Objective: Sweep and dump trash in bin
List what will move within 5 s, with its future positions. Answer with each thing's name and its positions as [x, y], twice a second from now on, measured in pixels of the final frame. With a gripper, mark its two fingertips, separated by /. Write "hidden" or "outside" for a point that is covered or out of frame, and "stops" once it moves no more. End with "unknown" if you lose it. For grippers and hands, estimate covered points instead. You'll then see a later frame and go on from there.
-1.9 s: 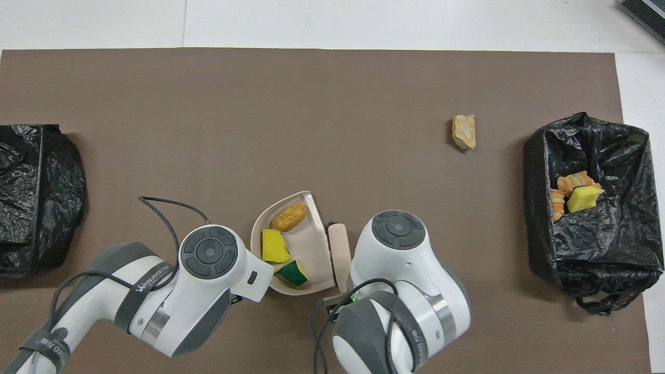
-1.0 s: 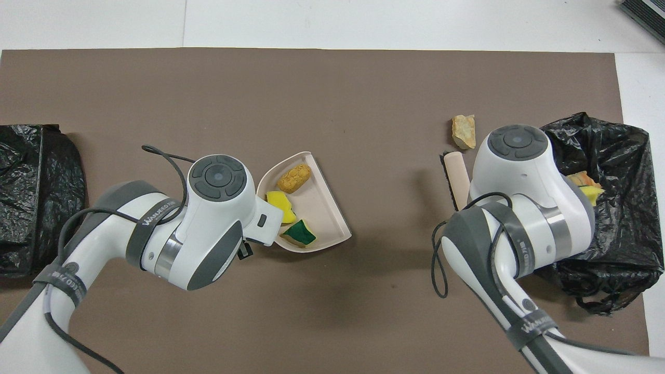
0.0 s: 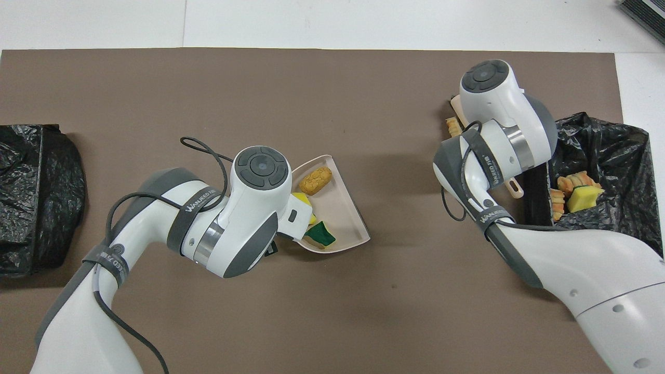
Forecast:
beige dustpan: [310, 209] [310, 209] [310, 209] [306, 208] [273, 204] [194, 187] [86, 170] [14, 179] hidden hidden hidden
beige hand brush: [486, 146] [438, 168] [400, 198] [381, 224] [438, 229] [455, 252] [402, 277] [341, 301] [325, 311] stops
pale bread chunk: [457, 128] [403, 154] [359, 188] [325, 213] [294, 210] [216, 197] [110, 182] hidden hidden hidden hidden
golden brown nugget: [314, 180] [313, 180] [308, 181] [302, 181] [272, 173] [197, 152] [84, 137] hidden hidden hidden [16, 198]
yellow sponge piece: [301, 208] [301, 208] [300, 210] [297, 211] [263, 205] [184, 187] [75, 174] hidden hidden hidden hidden
green and yellow sponge piece: [320, 235] [319, 235] [317, 236] [314, 236] [280, 234] [200, 221] [98, 208] hidden hidden hidden hidden
robot's left gripper: [260, 238]/[255, 226] [260, 239]/[254, 227] [259, 239]/[253, 227] [257, 238]/[252, 226] [221, 232]/[217, 219] [130, 216]/[127, 201] [12, 201]/[7, 185] outside outside outside outside
robot's right gripper: [508, 166]/[499, 171] [453, 194]/[444, 200] [396, 238]/[388, 245] [406, 250]/[397, 256] [460, 257]/[450, 259] [479, 278]/[468, 279] [406, 313]/[394, 313] [335, 339]/[324, 339] [332, 342]/[320, 342] [334, 344]/[323, 345] [348, 321]/[308, 322]

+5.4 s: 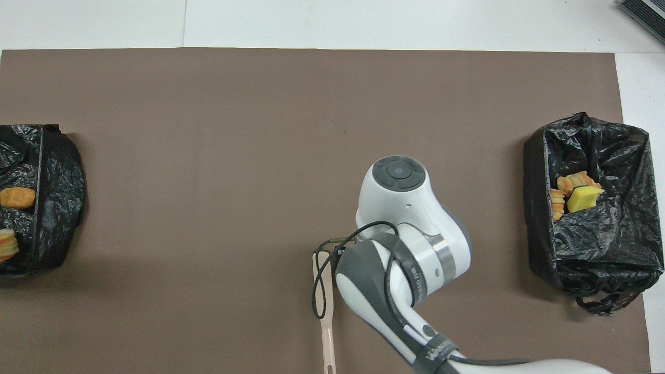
beige dustpan: hidden hidden [2, 203] [63, 194] [192, 182] [272, 173] [297, 170] [316, 171] [325, 174] stops
robot's left gripper: outside outside outside outside [133, 215]/[127, 203] [240, 221]/[229, 215] [295, 212]/[281, 210] [322, 213]/[308, 212] [331, 216]/[319, 216] [334, 213]/[310, 214] [323, 204]/[282, 207]
robot's right gripper: [391, 266]/[350, 270] [468, 214]/[427, 218] [534, 190]/[490, 192] [625, 163]/[575, 162] outside/[611, 160] outside/[608, 171] [647, 176]/[590, 168] [632, 175]/[575, 168] stops

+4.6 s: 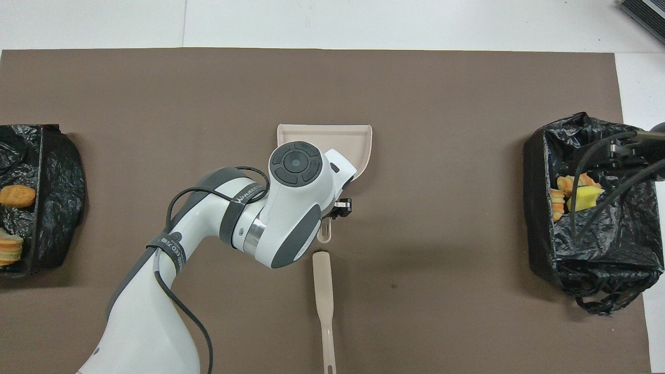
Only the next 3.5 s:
robot's left gripper: [332, 212]/[308, 213] [311, 202]/[269, 205] [197, 185]/[151, 189] [111, 176]/[63, 173] [33, 171]/outside [15, 201]/outside [21, 191]/outside [20, 190]/outside

